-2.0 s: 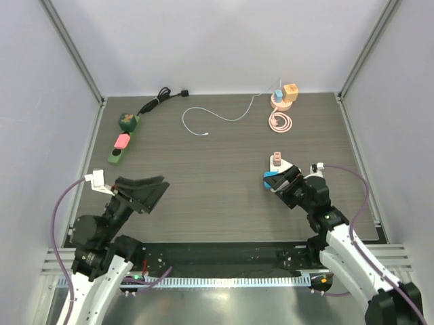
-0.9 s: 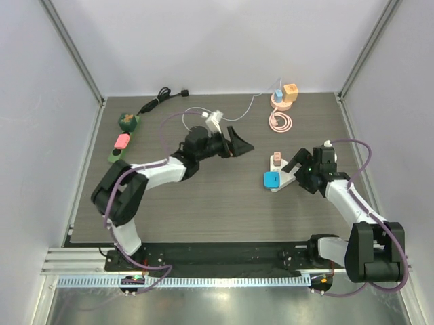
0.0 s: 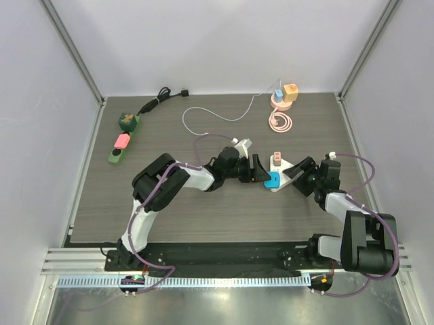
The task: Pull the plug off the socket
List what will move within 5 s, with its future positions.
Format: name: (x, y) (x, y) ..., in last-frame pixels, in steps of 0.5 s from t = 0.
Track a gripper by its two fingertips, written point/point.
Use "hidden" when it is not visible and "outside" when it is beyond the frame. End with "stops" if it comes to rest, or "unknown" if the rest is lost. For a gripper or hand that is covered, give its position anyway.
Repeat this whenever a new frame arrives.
blue square plug: (272, 179) (271, 178) (271, 177) (269, 176) (265, 176) (259, 176) (262, 173) (268, 168) (269, 168) stops
small pink plug: (277, 158) (274, 157) (273, 157) (271, 157) (266, 156) (260, 156) (263, 154) (271, 150) stops
white triangular power strip: (282, 173) (280, 173) (280, 172) (277, 172) (273, 171) (268, 171) (271, 169) (277, 166) stops
robot's left gripper: (261, 178)/(271, 178) (268, 181)/(278, 181) (269, 181)/(277, 181) (271, 179)/(275, 179) (270, 177)/(274, 177) (261, 177)/(265, 177) (256, 178)/(258, 179) (260, 164)/(267, 165) (258, 164)/(273, 167) (265, 171)/(276, 173) (273, 170)/(275, 170)
robot's right gripper: (285, 171)/(294, 183) (285, 170)/(290, 177) (285, 170)/(290, 177) (285, 170)/(290, 176) (283, 169)/(288, 175) (274, 168)/(280, 174) (276, 167)/(282, 173) (283, 163)/(289, 170) stops

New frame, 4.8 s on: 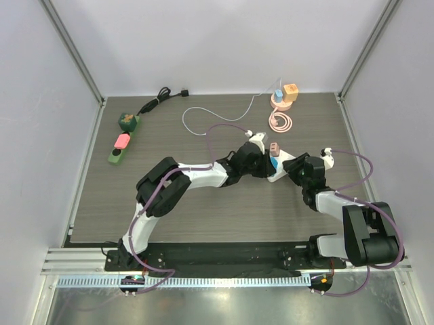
blue square plug: (271, 166) (269, 164) (269, 152) (263, 143) hidden hidden (148, 192) hidden hidden (131, 184) (131, 184)
robot's left gripper: (273, 171)/(276, 171) (272, 169)/(275, 169) (268, 169)/(272, 169) (268, 146)/(272, 145) (217, 175)/(220, 175) (183, 195)/(187, 195) (145, 191)/(149, 188) (132, 195)/(147, 184) (178, 174)/(198, 167) (259, 158)/(276, 158) (272, 152)/(284, 151)

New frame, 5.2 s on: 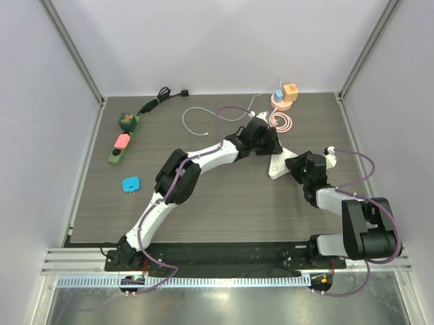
robot's left gripper: (273, 151)/(282, 150) (278, 150)/(283, 150) (279, 151)/(284, 151) (276, 152)/(281, 152) (270, 153)/(275, 153) (276, 156)/(281, 157) (238, 152)/(244, 152) (166, 151)/(172, 151) (141, 153)/(146, 153) (135, 157)/(140, 157) (133, 155)/(152, 154)

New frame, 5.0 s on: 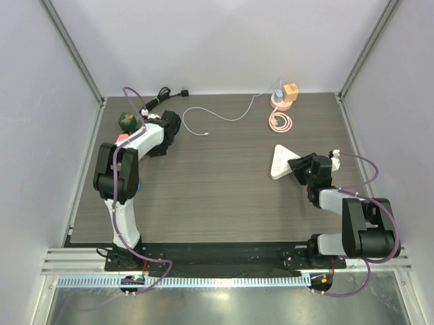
white triangular power strip: (284, 162) (290, 161) (310, 163) (316, 166) stops
round pink socket: (281, 102) (281, 102) (281, 102) (281, 102) (281, 102) (281, 102) (281, 102) (280, 102) hidden hidden (271, 115)
coiled pink cord: (280, 122) (280, 122) (280, 122) (280, 122) (280, 122) (280, 122) (278, 122) (274, 122) (266, 123) (259, 133) (259, 134)
orange cube adapter: (290, 92) (290, 92) (290, 92) (290, 92) (290, 92) (290, 92) hidden hidden (287, 96) (280, 106) (279, 107)
light blue charger: (278, 95) (278, 95) (278, 95) (278, 95) (278, 95) (278, 95) hidden hidden hidden hidden (267, 108)
robot's left gripper: (132, 156)/(151, 155) (168, 148)/(190, 144) (185, 147)/(205, 142) (184, 145)/(201, 139) (178, 141)/(195, 134) (187, 141)/(203, 135) (235, 107)/(250, 103) (242, 107)/(255, 104) (238, 113)/(251, 111) (236, 108)/(250, 108) (256, 107)/(266, 107)
robot's right gripper: (291, 163)/(295, 170) (298, 162)/(302, 170) (320, 164)/(323, 172) (319, 171)/(331, 191) (335, 162)/(350, 182) (303, 118)/(318, 134) (291, 103)/(303, 115) (273, 110)/(285, 117) (265, 116)/(275, 120) (261, 130)/(270, 133) (281, 102)/(297, 108)

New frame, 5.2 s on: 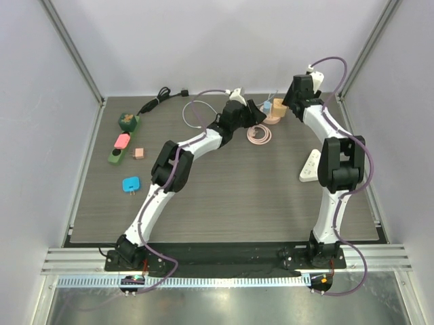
round pink socket: (271, 115) (270, 115) (269, 112) (269, 111) (267, 114) (265, 120) stops
coiled pink cord: (259, 134) (259, 134) (262, 131) (262, 130) (260, 133) (255, 139) (252, 140) stops
orange cube adapter: (279, 108) (279, 107) (277, 104) (276, 104) (275, 107) (274, 112) hidden hidden hidden (275, 119) hidden
light blue charger: (267, 108) (267, 107) (266, 104) (265, 103) (264, 106) (262, 111) stops
robot's left gripper: (258, 117)/(265, 115) (262, 119)/(267, 115) (262, 118)/(267, 114) (262, 118)/(267, 115) (263, 118)/(265, 117) (263, 121)/(264, 120) (262, 123)/(262, 123) stops
robot's right gripper: (288, 102)/(302, 108) (276, 110)/(293, 113) (271, 109)/(287, 111) (271, 101)/(285, 103) (271, 103)/(284, 104) (267, 113)/(279, 115) (266, 114)/(278, 116) stops

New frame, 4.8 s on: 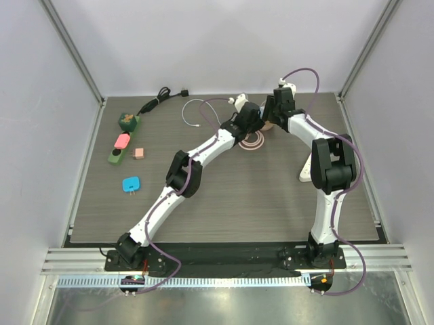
robot's left gripper: (263, 123)/(263, 123) (265, 123)/(265, 123) (257, 122)/(257, 122) (254, 125)/(263, 123) (259, 104)/(267, 103) (255, 122)/(263, 120) (254, 123)/(263, 120) (257, 127)/(266, 123) (261, 127)/(265, 124) stops
robot's right gripper: (265, 117)/(277, 119) (267, 117)/(281, 120) (260, 116)/(273, 117) (269, 119)/(281, 122) (277, 118)/(288, 123) (279, 118)/(289, 124) (279, 119)/(289, 124) (277, 118)/(287, 124) (277, 118)/(286, 123) (273, 117)/(285, 123) (274, 120)/(285, 125)

